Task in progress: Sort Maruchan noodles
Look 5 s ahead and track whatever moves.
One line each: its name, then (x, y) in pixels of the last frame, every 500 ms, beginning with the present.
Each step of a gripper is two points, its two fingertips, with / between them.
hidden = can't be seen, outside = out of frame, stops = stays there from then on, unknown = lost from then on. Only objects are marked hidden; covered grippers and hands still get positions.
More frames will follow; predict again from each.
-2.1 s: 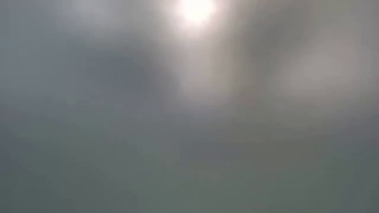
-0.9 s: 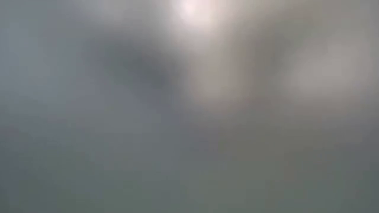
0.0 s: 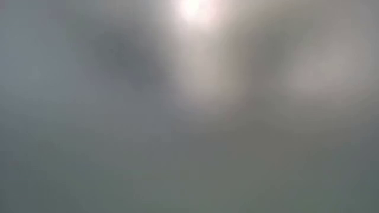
left gripper: (139, 86)/(160, 74) (133, 83)/(154, 71) (133, 86)/(154, 74) (135, 88)/(156, 76) (136, 91)/(159, 79) (136, 92)/(160, 80) (136, 92)/(160, 80) (124, 86)/(145, 71) (121, 83)/(142, 68) stops
right gripper: (246, 89)/(269, 101) (234, 98)/(258, 109) (225, 115)/(252, 127) (219, 121)/(248, 135) (210, 126)/(240, 141) (207, 127)/(237, 142) (210, 122)/(239, 135) (219, 104)/(249, 115) (231, 89)/(258, 101) (243, 80)/(266, 92) (254, 80)/(279, 90)

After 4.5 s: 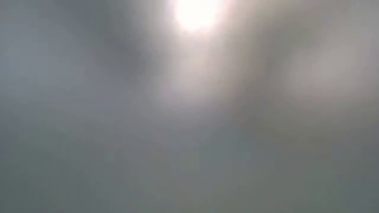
left gripper: (121, 83)/(142, 68) (121, 83)/(144, 68) (121, 83)/(145, 68) (121, 83)/(145, 68) (121, 83)/(145, 68) (121, 83)/(145, 68) (127, 86)/(148, 71) (134, 88)/(157, 73) (136, 89)/(160, 74) stops
right gripper: (243, 80)/(266, 92) (254, 80)/(279, 90) (266, 78)/(295, 87) (262, 79)/(290, 89) (249, 83)/(275, 95) (237, 92)/(264, 104) (246, 92)/(272, 104) (250, 79)/(277, 89) (264, 67)/(291, 77) (283, 56)/(313, 67) (304, 60)/(331, 72)

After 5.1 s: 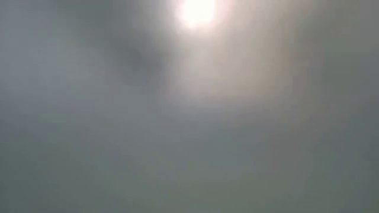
left gripper: (136, 89)/(160, 74) (136, 89)/(160, 74) (136, 89)/(160, 74) (136, 89)/(160, 74) (136, 89)/(160, 74) (136, 89)/(160, 74) (166, 104)/(189, 92) (169, 106)/(189, 92) (171, 115)/(194, 100) (172, 118)/(195, 104) (172, 120)/(195, 105)
right gripper: (308, 62)/(335, 74) (271, 50)/(298, 59) (291, 79)/(318, 88) (290, 89)/(319, 98) (269, 105)/(298, 113) (237, 109)/(264, 118) (252, 109)/(278, 121) (258, 109)/(284, 121) (249, 109)/(276, 121) (244, 109)/(271, 121) (243, 109)/(269, 121)

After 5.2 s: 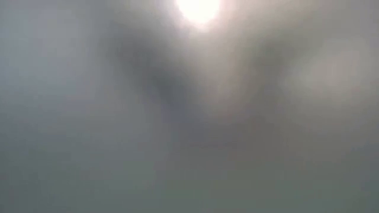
reddish-brown noodle packet: hidden hidden hidden hidden hidden hidden (232, 81) (253, 70) (267, 85) (268, 94) (259, 92)
left gripper: (172, 121)/(195, 106) (172, 121)/(195, 106) (175, 127)/(198, 112) (175, 127)/(198, 112) (158, 106)/(180, 91) (141, 82)/(165, 69) (134, 65)/(162, 56) (127, 57)/(161, 50) (127, 59)/(163, 53) (125, 59)/(160, 52) (123, 61)/(155, 52)
right gripper: (243, 109)/(269, 121) (234, 112)/(261, 124) (225, 115)/(252, 127) (222, 115)/(249, 127) (224, 111)/(252, 123) (221, 103)/(251, 115) (220, 72)/(250, 87) (236, 59)/(269, 73) (244, 67)/(280, 80) (242, 69)/(277, 81) (234, 61)/(269, 73)

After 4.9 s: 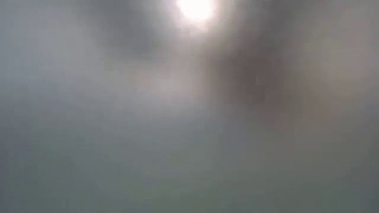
reddish-brown noodle packet: (261, 86) (252, 118) (249, 134) stops
left gripper: (121, 59)/(154, 50) (127, 67)/(160, 58) (122, 70)/(155, 62) (107, 64)/(139, 55) (95, 53)/(124, 38) (83, 47)/(113, 33) (78, 47)/(107, 33) (72, 47)/(102, 33) (69, 47)/(98, 33) (74, 71)/(103, 59) (71, 71)/(101, 59)
right gripper: (234, 59)/(269, 71) (234, 69)/(267, 79) (238, 67)/(271, 74) (248, 63)/(280, 70) (261, 74)/(290, 83) (261, 74)/(290, 83) (263, 74)/(294, 83) (266, 74)/(298, 83) (274, 81)/(306, 90) (278, 83)/(311, 92) (278, 83)/(311, 92)

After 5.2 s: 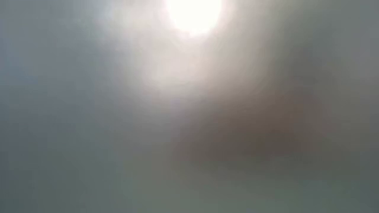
left gripper: (71, 71)/(101, 59) (77, 71)/(107, 59) (87, 61)/(116, 48) (95, 55)/(126, 40) (110, 70)/(140, 57) (125, 83)/(153, 73) (126, 83)/(155, 71) (138, 90)/(165, 78) (150, 96)/(175, 85) (156, 101)/(179, 88) (152, 101)/(175, 87)
right gripper: (278, 83)/(311, 92) (278, 83)/(311, 92) (278, 83)/(311, 92) (278, 83)/(311, 92) (276, 83)/(309, 92) (264, 79)/(297, 89) (250, 75)/(282, 87) (245, 78)/(276, 90) (240, 81)/(270, 93) stops

